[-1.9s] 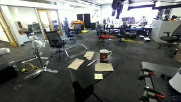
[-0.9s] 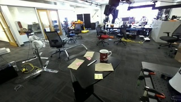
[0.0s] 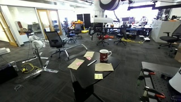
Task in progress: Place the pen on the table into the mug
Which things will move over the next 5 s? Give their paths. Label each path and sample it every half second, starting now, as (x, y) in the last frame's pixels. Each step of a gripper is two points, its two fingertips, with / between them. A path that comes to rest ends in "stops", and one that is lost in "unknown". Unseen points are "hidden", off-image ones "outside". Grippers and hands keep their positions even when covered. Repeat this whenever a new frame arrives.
white pen with black cap: (92, 63) (92, 63) (92, 63) (92, 63) (92, 63) (92, 63) (92, 63) (92, 63) (92, 63) (92, 62) (91, 59)
gripper: (102, 40)/(92, 40) (101, 48)/(91, 48) (100, 51)/(90, 51) (100, 52)/(91, 52) (98, 55)/(89, 54) (96, 57)/(89, 55) (97, 59)/(90, 57) (97, 61)/(91, 59) (97, 63)/(92, 61) (94, 62)/(93, 62) (93, 62)/(92, 61)

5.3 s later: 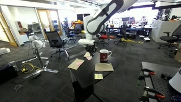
white pen with black cap: (91, 57) (95, 49) (99, 41) (100, 40) (99, 38) (101, 37) (103, 37) (104, 38) (105, 41) (105, 45) (106, 48)
gripper: (92, 56)/(91, 56) (96, 47)/(95, 47) (100, 40)/(99, 40) (100, 39)/(99, 39) (101, 36)/(100, 36) (103, 33)/(101, 33) (106, 32)/(105, 32) (105, 34)/(104, 34) (106, 38)/(105, 37) (106, 41)/(105, 41) (107, 43)/(106, 43)

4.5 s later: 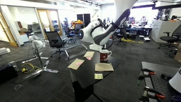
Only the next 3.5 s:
white pen with black cap: (105, 45) (106, 48) (106, 51) (106, 53) (104, 55) (104, 56) stops
gripper: (107, 41)/(105, 41) (107, 43)/(106, 43) (107, 45)/(106, 45) (107, 48)/(106, 47) (108, 49)/(104, 48) (107, 46)/(101, 44) (107, 38)/(101, 35) (108, 33)/(101, 30)

